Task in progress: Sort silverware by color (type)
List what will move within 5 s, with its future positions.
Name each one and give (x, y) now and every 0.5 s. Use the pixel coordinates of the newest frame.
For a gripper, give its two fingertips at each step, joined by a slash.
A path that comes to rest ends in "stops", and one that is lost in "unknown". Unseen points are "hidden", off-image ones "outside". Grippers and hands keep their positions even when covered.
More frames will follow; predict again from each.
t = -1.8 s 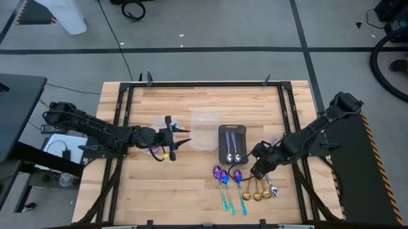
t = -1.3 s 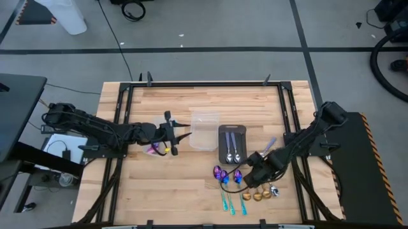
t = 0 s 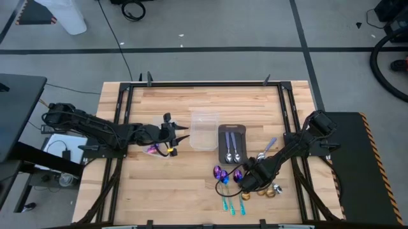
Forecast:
gold spoon: (259, 181) (258, 161) (255, 143) (238, 137) (222, 130) (207, 125) (202, 128) (197, 130) (196, 130) stops
robot's left gripper: (189, 129)/(190, 135) (189, 138)/(189, 144) (185, 149)/(185, 155) (184, 149)/(185, 155) (186, 144)/(187, 150) (191, 138)/(192, 144) (192, 127)/(193, 133) (193, 121)/(194, 128) (198, 123)/(199, 130) (198, 125)/(199, 127) (198, 121)/(198, 121)
robot's right gripper: (257, 181)/(257, 181) (262, 167)/(262, 167) (258, 142)/(259, 142) (239, 131)/(240, 131) (219, 124)/(220, 123) (205, 128)/(205, 127) (197, 130)/(197, 129) (195, 132)/(195, 131) (194, 131)/(194, 130) (194, 131)/(194, 130) (196, 131)/(197, 128)

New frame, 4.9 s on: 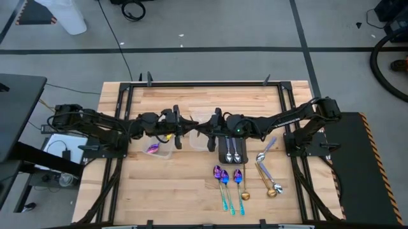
gold spoon: (196, 127) (194, 125) (199, 127) (202, 129) (202, 131) (205, 134) stops
robot's left gripper: (199, 122)/(199, 123) (197, 120)/(198, 120) (205, 123)/(205, 124) (209, 126)/(209, 127) (207, 128)/(208, 129) (208, 131)/(209, 137) (205, 151)/(205, 158) (202, 154)/(201, 160) (203, 151)/(202, 157) (205, 146)/(205, 152) (208, 141)/(207, 147)
robot's right gripper: (195, 130)/(196, 128) (201, 134)/(203, 129) (205, 134)/(207, 129) (210, 136)/(212, 132) (213, 139)/(216, 134) (218, 144)/(219, 140) (225, 154)/(225, 149) (246, 158)/(248, 153) (252, 167)/(255, 162) (255, 174)/(259, 170) (261, 182)/(265, 178)

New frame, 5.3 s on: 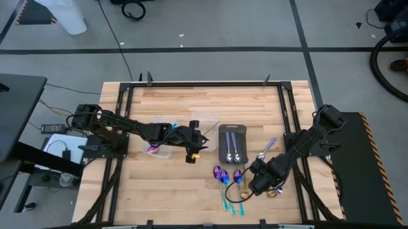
robot's left gripper: (209, 141)/(208, 147) (210, 141)/(209, 147) (210, 141)/(209, 147) (210, 141)/(209, 147) (210, 141)/(209, 147) (210, 141)/(209, 147) (209, 141)/(208, 148) (209, 141)/(208, 148) (209, 142)/(208, 148) (209, 142)/(208, 148) (206, 149)/(205, 155)

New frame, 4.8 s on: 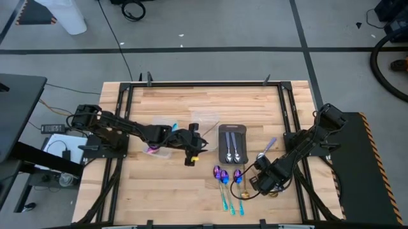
gold spoon: (266, 181) (267, 178) hidden hidden (237, 149) (231, 143) (229, 140) (228, 139) (227, 138) (227, 137) (225, 135)
robot's left gripper: (208, 145)/(207, 151) (205, 151)/(204, 157) (208, 153)/(207, 159) (213, 152)/(213, 158) (215, 147)/(215, 154) (220, 134)/(220, 141) (221, 130)/(222, 137) (221, 126)/(221, 133) (224, 126)/(224, 133) (226, 129)/(227, 136) (227, 133)/(227, 134)
robot's right gripper: (264, 179)/(266, 179) (267, 175)/(267, 175) (261, 160)/(261, 160) (251, 147)/(252, 147) (233, 139)/(233, 139) (226, 138)/(226, 137) (224, 139)/(224, 138) (224, 137)/(224, 136) stops

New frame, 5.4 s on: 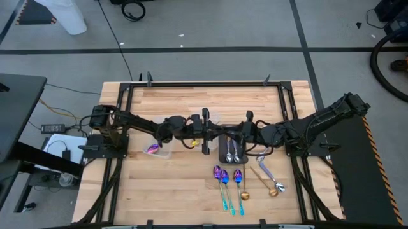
gold spoon: (225, 133) (225, 131) (214, 130) (203, 129) (201, 132) (202, 128) (204, 133) stops
robot's left gripper: (228, 128)/(228, 129) (227, 128)/(227, 128) (218, 124)/(218, 124) (209, 126)/(210, 126) (208, 130)/(209, 131) (208, 126)/(208, 127) (207, 122)/(209, 125) (207, 128)/(207, 134) (199, 147)/(199, 153) (196, 165)/(195, 172) (202, 170)/(202, 177)
robot's right gripper: (223, 133)/(224, 129) (226, 137)/(229, 130) (229, 138)/(231, 132) (229, 137)/(232, 130) (225, 140)/(228, 134) (224, 140)/(227, 134) (224, 140)/(227, 134) (224, 141)/(227, 134) (224, 149)/(226, 142) (226, 156)/(226, 148) (226, 155)/(226, 148)

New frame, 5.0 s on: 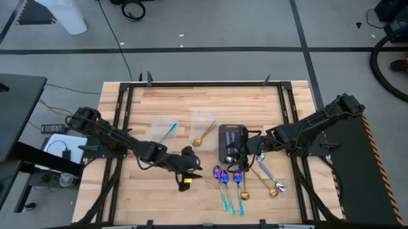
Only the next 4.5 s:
robot's left gripper: (202, 170)/(202, 177) (211, 175)/(212, 182) (217, 176)/(216, 183) (219, 178)/(217, 185) (219, 180)/(216, 186) (221, 180)/(216, 186) (222, 183)/(217, 187) (219, 176)/(215, 181) (211, 172)/(208, 178) (212, 170)/(212, 176)
robot's right gripper: (226, 155)/(226, 148) (232, 160)/(232, 153) (236, 161)/(236, 154) (238, 164)/(239, 157) (244, 163)/(245, 157) (247, 159)/(249, 152) stops

